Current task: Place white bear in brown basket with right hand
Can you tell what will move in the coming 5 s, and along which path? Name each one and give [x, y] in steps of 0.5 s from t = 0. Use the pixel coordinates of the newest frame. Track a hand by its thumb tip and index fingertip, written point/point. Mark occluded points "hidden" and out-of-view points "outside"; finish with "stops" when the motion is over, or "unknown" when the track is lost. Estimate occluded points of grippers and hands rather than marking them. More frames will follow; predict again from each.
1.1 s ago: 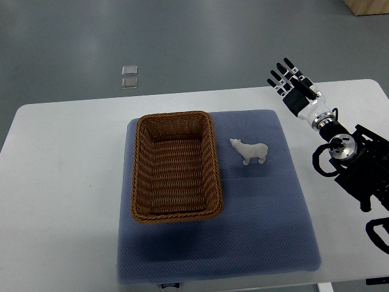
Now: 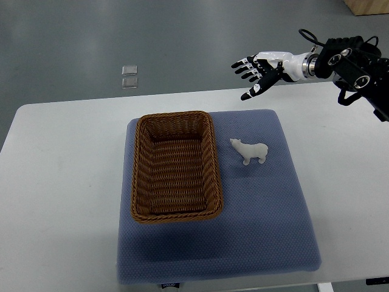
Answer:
white toy bear: [249, 151] [249, 151] [249, 151] [249, 151] [249, 151] [249, 151] [253, 143] [241, 106] [199, 104] [165, 132] [167, 147]
right robot hand: [243, 98]/[232, 66] [246, 125]/[214, 97] [253, 133]/[230, 102] [252, 145]/[233, 115] [251, 156]/[236, 127] [251, 159]/[240, 137] [253, 150]/[246, 132] [241, 113]/[234, 94] [200, 111]/[192, 91] [167, 138]/[159, 120] [169, 154]/[161, 136]

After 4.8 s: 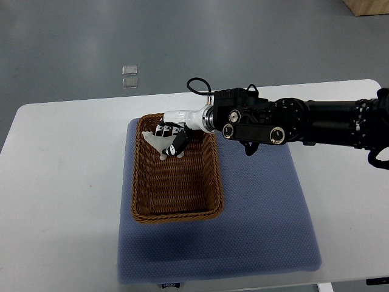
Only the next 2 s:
white toy bear: [163, 145] [174, 150] [174, 151] stops
right robot hand: [165, 152]/[157, 134] [175, 157]/[168, 139] [195, 124]/[197, 106] [215, 92]/[225, 74] [235, 60]/[254, 41]

